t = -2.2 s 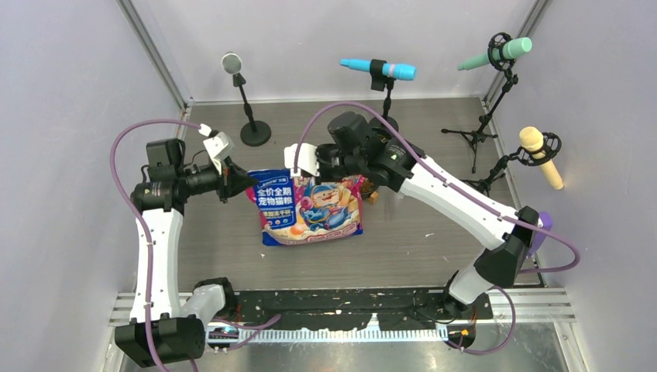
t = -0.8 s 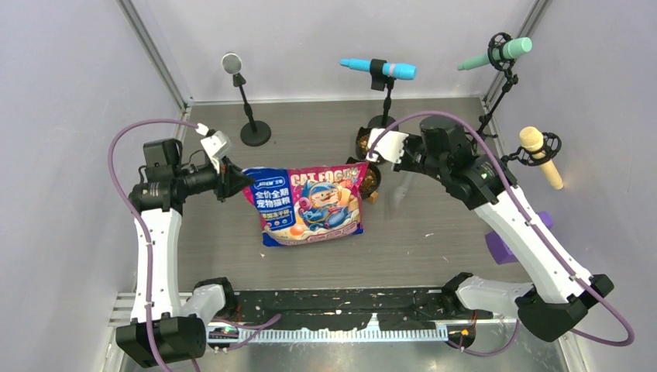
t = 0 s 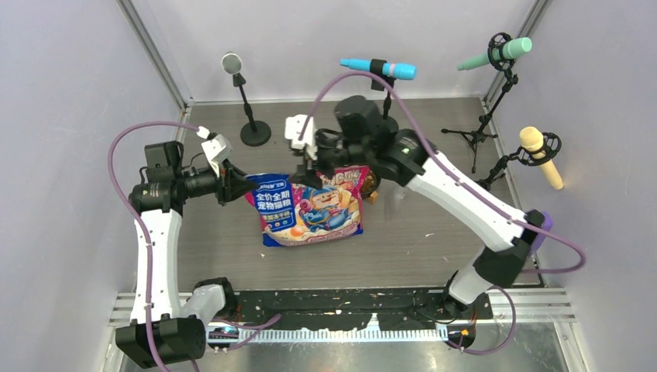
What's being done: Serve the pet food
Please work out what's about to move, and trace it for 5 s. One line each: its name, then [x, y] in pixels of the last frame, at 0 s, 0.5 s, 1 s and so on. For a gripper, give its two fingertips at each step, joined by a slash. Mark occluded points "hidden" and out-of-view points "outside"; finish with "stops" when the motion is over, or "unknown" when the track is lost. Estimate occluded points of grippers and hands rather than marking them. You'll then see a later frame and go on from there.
robot's right gripper: [293, 180]/[294, 154] [265, 190]/[264, 177] [263, 178]/[263, 178] [272, 176]/[272, 175] [293, 172]/[293, 172] [334, 165]/[333, 164] [370, 153]/[370, 153] [393, 139]/[403, 119] [306, 178]/[308, 143] [264, 184]/[263, 172] [264, 184]/[263, 176]

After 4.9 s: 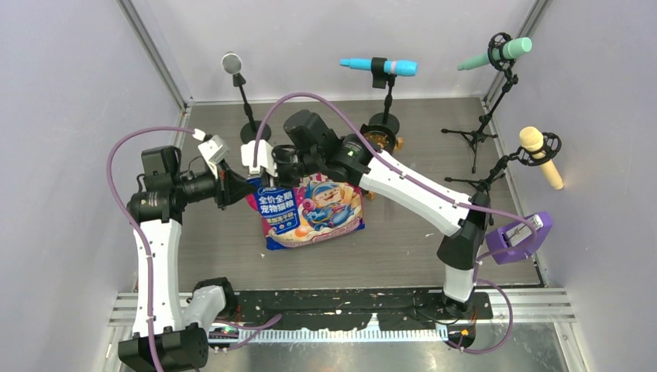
colorful cat food bag: [309, 207] [309, 207] [307, 206] [306, 204] [306, 203] [303, 204] [301, 204] [301, 204] [300, 204] [287, 204] [260, 201]
robot's left gripper: [257, 186]/[257, 187] [253, 184]/[254, 184] [252, 181]/[252, 181] [250, 179]/[251, 179] [250, 178]/[251, 179] [245, 181]/[246, 182] [262, 168]/[274, 187] [298, 159]/[304, 169] [302, 171]/[304, 173] [290, 179]/[290, 179] [245, 170]/[246, 170]
robot's right gripper: [264, 185]/[263, 175] [264, 181]/[264, 180] [278, 175]/[278, 174] [314, 164]/[314, 164] [352, 155]/[352, 155] [395, 139]/[396, 138] [377, 145]/[395, 124] [372, 157]/[392, 142] stops

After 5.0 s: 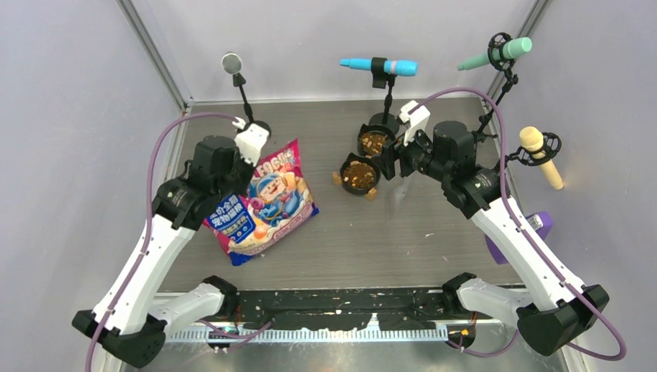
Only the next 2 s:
colorful cat food bag: [260, 202] [262, 186] [264, 177] stops
robot's left gripper: [247, 172]/[247, 173] [249, 146]/[249, 146] [227, 127]/[262, 122] [172, 163]/[211, 152] [181, 202]/[217, 191]
robot's right gripper: [373, 160]/[392, 146] [373, 164]/[392, 150] [372, 163]/[392, 150] [438, 118]/[468, 119] [553, 135]/[579, 154]

